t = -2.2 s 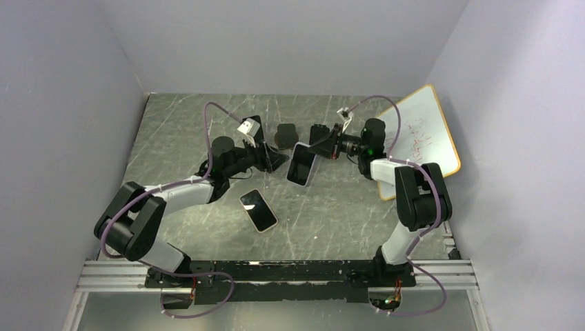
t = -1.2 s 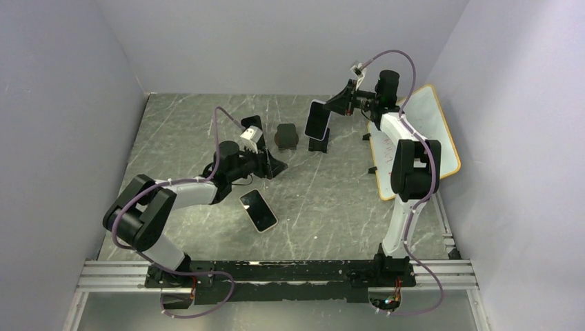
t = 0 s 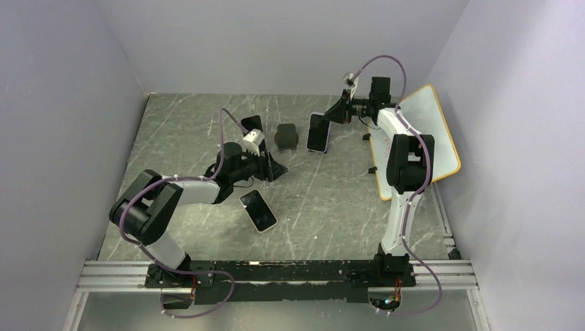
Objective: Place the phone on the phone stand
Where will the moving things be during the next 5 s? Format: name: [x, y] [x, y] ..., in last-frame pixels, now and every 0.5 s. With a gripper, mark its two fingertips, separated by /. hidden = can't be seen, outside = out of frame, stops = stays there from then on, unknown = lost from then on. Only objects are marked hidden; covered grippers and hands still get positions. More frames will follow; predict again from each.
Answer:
robot's right gripper: [322, 117]/[323, 115] [326, 115]/[327, 113] [327, 113]/[328, 111] [329, 113]/[330, 112] [329, 115]/[330, 113] [329, 116]/[330, 115] [330, 115]/[331, 114] [332, 114]/[333, 112] [333, 115]/[339, 109] [337, 114]/[347, 105] [341, 102]/[354, 93]

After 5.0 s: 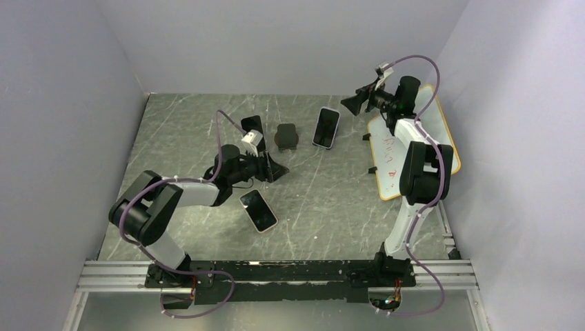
robot's left gripper: [279, 165]/[289, 170] [254, 146]/[269, 149] [230, 147]/[245, 145] [219, 145]/[236, 143] [213, 149]/[232, 144] [209, 154]/[229, 148] [210, 157]/[229, 150] [211, 159]/[229, 152] [211, 159]/[230, 153] [221, 164]/[237, 159] [231, 166]/[244, 161]
robot's right gripper: [342, 101]/[355, 91] [320, 103]/[339, 90] [284, 150]/[303, 138] [262, 189]/[280, 172] [255, 211]/[273, 192] [252, 222]/[269, 203] [252, 222]/[269, 204] [251, 224]/[269, 207] [252, 222]/[268, 208] [252, 219]/[266, 207] [261, 213]/[271, 206]

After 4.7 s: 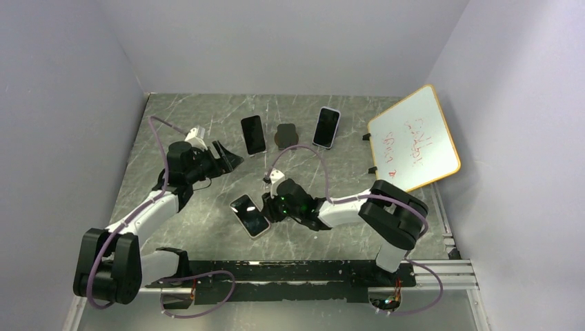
phone with pale pink case: [250, 216] [250, 216] [250, 216] [250, 216] [250, 216] [250, 216] [250, 216] [250, 216] [249, 215] [250, 211] [257, 200]
robot's left gripper: [227, 163]/[241, 158] [231, 165]/[244, 161] [230, 163]/[243, 159] [228, 163]/[241, 160] [226, 164]/[240, 160] [226, 165]/[240, 161] [226, 166]/[240, 162] [226, 166]/[240, 162] [226, 167]/[240, 162] [226, 171]/[240, 166] [228, 176]/[241, 171]
robot's right gripper: [262, 212]/[267, 208] [258, 213]/[276, 199] [255, 220]/[273, 203] [246, 225]/[264, 207] [245, 229]/[262, 210] [244, 228]/[262, 210] [244, 228]/[262, 209] [244, 227]/[262, 209] [242, 224]/[260, 208] [242, 220]/[259, 207] [249, 208]/[266, 197]

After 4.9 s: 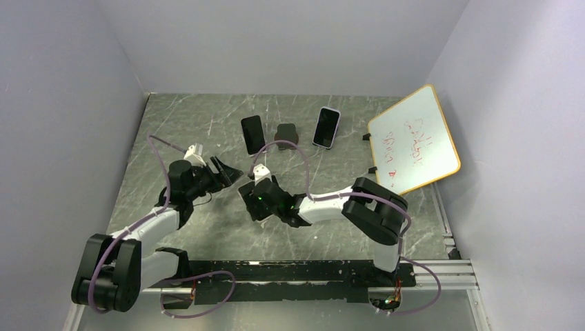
phone with pale pink case: [257, 200] [257, 198] [257, 198] [258, 198] [259, 198] [259, 196] [258, 188] [258, 180] [265, 189] stops
robot's left gripper: [228, 176]/[241, 171] [234, 173]/[244, 169] [235, 179]/[246, 175] [236, 189]/[247, 183] [244, 191]/[248, 187] [249, 187]/[249, 186] [250, 170]/[251, 170] [250, 167]/[251, 167] [260, 176]/[260, 176] stops
robot's right gripper: [249, 208]/[266, 197] [249, 205]/[266, 195] [250, 204]/[266, 195] [250, 204]/[265, 195] [250, 204]/[265, 195] [250, 204]/[267, 194] [273, 194]/[290, 185] [275, 173]/[279, 163] [271, 159]/[275, 148] [271, 170]/[272, 162] [270, 169]/[270, 165]

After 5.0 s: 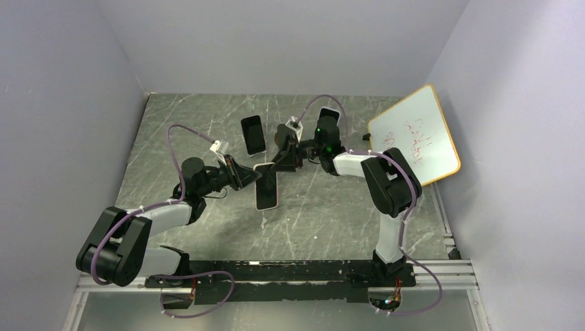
phone with pale pink case: [266, 187] [269, 191] [276, 159] [277, 120] [286, 108] [288, 116] [287, 124] stops
robot's left gripper: [261, 173]/[261, 174] [258, 173]/[262, 175] [244, 165]/[255, 167] [242, 167]/[253, 168] [243, 169]/[254, 170] stops
robot's right gripper: [270, 169]/[269, 165] [272, 171]/[272, 170] [281, 140]/[281, 140] [280, 93]/[280, 92] [294, 93]/[295, 93] [293, 102]/[293, 101] [291, 109]/[291, 108] [290, 113]/[290, 113] [291, 113]/[291, 112] stops

